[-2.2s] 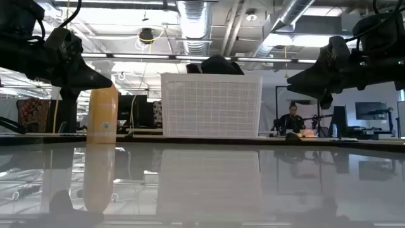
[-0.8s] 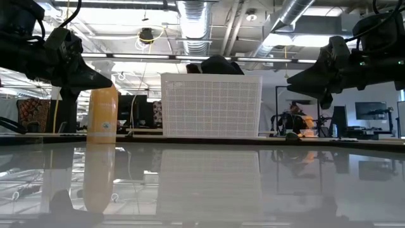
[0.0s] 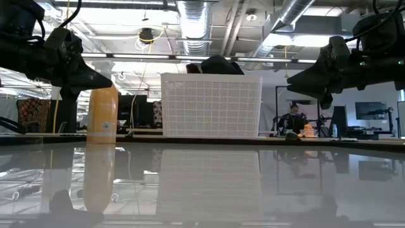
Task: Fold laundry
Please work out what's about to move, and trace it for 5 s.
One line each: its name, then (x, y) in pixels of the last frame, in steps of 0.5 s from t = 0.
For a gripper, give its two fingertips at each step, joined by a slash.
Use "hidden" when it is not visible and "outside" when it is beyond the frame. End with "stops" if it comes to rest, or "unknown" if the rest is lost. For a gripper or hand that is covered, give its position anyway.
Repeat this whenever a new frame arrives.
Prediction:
dark blue jeans: (214, 92) (214, 92) (214, 92) (214, 92) (214, 92) (214, 92) (214, 92) (214, 92) (214, 92) (214, 92) (216, 84)
left gripper: (112, 84)/(111, 82) (112, 84)/(111, 82) (112, 84)/(111, 82) (113, 82)/(111, 79) (113, 80)/(112, 77) (119, 68)/(118, 65) (153, 17)/(152, 14) (211, 19)/(209, 16) (220, 46)/(205, 43) (211, 67)/(201, 67) (207, 48)/(204, 49)
right gripper: (287, 80)/(287, 88) (287, 80)/(287, 88) (287, 80)/(287, 88) (286, 75)/(286, 83) (279, 63)/(279, 71) (255, 34)/(255, 41) (249, 26)/(249, 33) (249, 42)/(249, 49) (248, 47)/(248, 54) (249, 56)/(249, 62) (246, 53)/(247, 59)

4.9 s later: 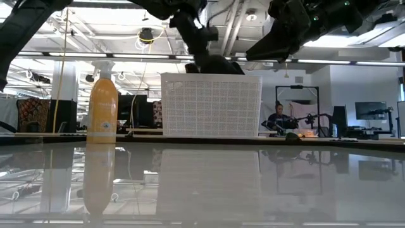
dark blue jeans: (214, 91) (211, 65) (195, 57) (174, 58) (122, 82) (168, 106) (168, 106) (169, 105) (170, 105) (178, 104) (212, 92)
left gripper: (208, 65)/(204, 66) (207, 13)/(203, 14) outside outside outside (109, 67)/(104, 69) (113, 67)/(108, 69) (116, 68)/(111, 70) (120, 67)/(115, 69) (129, 62)/(125, 64) (151, 44)/(147, 45)
right gripper: (246, 53)/(247, 59) (246, 52)/(247, 58) (246, 41)/(247, 47) (243, 32)/(244, 37) (224, 83)/(228, 87) (232, 74)/(236, 79) (222, 60)/(227, 66) (213, 46)/(218, 54) (203, 37)/(210, 46) (196, 46)/(206, 55) outside

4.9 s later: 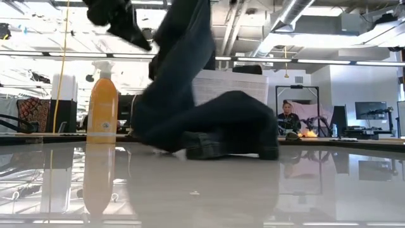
dark blue jeans: (195, 98) (282, 69) (318, 72) (319, 93) (315, 97) (311, 99) (305, 103) (304, 97) (294, 98) (283, 104) (278, 109)
white laundry basket: (215, 104) (215, 104) (215, 103) (215, 103) (215, 103) (215, 103) (215, 104) (206, 107) stops
left gripper: (151, 49)/(147, 49) (150, 26)/(147, 28) (153, 24)/(150, 26) (158, 36)/(151, 38) (164, 46)/(139, 46) (174, 59)/(146, 58) (177, 74)/(153, 77) (165, 82)/(136, 81) (158, 80)/(119, 75) (157, 76)/(120, 72) (161, 57)/(132, 52)
right gripper: outside outside outside outside (244, 41)/(250, 47) (238, 43)/(244, 48) (226, 15)/(230, 19) outside outside outside outside

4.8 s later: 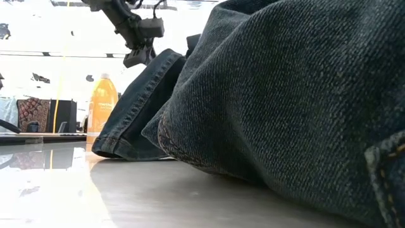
dark blue jeans: (278, 108) (278, 110) (278, 111) (278, 111) (278, 112) (277, 101) (248, 85) (202, 82) (193, 89) (193, 89) (184, 87)
left gripper: (158, 71)/(126, 67) (166, 29)/(145, 24) outside outside (244, 29)/(222, 29) outside outside outside outside outside outside

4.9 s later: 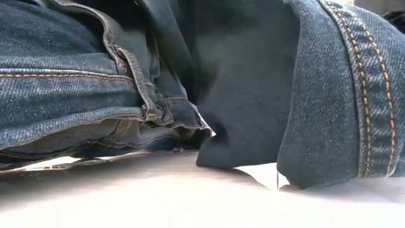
dark blue jeans: (193, 89) (160, 82) (127, 76) (155, 82) (163, 87) (146, 84) (135, 72) (153, 96) (163, 106) (145, 104) (147, 106)
left gripper: outside outside outside outside outside outside outside outside outside (150, 6)/(145, 6) (141, 11)/(137, 11)
right gripper: outside outside outside (380, 51)/(385, 52) (358, 49)/(363, 50) (328, 39)/(333, 41) (330, 8)/(334, 11) outside outside (349, 43)/(353, 45) (350, 61)/(355, 63)

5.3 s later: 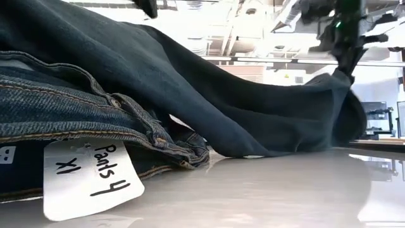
dark blue jeans: (146, 108) (152, 125) (144, 129) (125, 130) (120, 128) (120, 127) (121, 126) stops
left gripper: (156, 17)/(151, 17) (120, 111)/(101, 111) (112, 119)/(96, 119) (98, 122)/(84, 122) (84, 120)/(70, 120) (70, 117)/(56, 117) outside outside outside outside outside
right gripper: (341, 77)/(346, 78) (339, 101)/(345, 101) (337, 79)/(346, 76) (326, 87)/(331, 86) (327, 114)/(332, 113) (332, 143)/(338, 143) (329, 103)/(335, 103) (326, 64)/(332, 63) (323, 32)/(330, 31) outside outside

